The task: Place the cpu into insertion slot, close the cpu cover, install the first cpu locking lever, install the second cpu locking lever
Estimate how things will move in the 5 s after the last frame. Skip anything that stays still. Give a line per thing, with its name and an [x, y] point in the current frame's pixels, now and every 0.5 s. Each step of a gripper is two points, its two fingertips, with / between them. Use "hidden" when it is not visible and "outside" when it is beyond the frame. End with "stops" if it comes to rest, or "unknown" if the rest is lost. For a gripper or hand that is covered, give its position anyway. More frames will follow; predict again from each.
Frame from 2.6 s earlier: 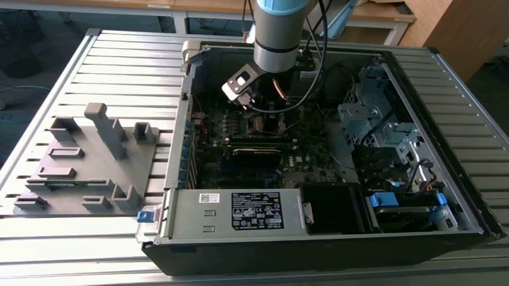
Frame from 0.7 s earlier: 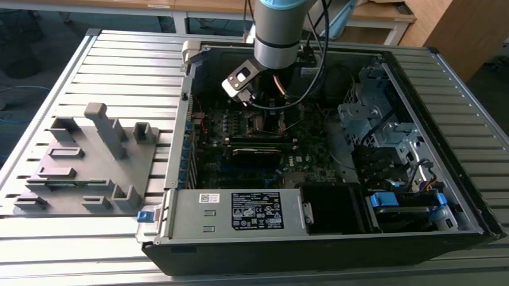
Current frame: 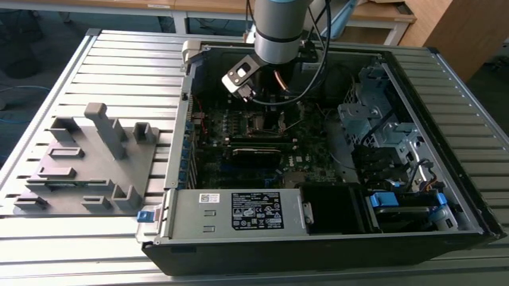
gripper: [269, 128]/[267, 111] [269, 128]/[267, 112] [269, 125]/[268, 115] [268, 122]/[268, 118] [268, 120]/[268, 120] stops

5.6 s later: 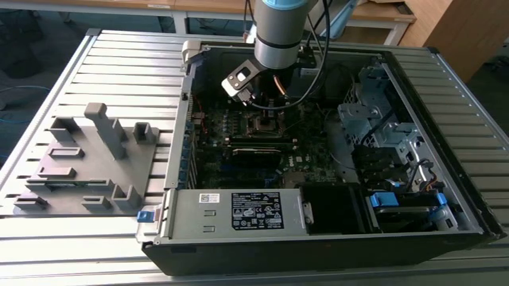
gripper: [266, 124]/[266, 124] [266, 124]/[266, 124] [266, 121]/[266, 121] [267, 118]/[267, 118] stops

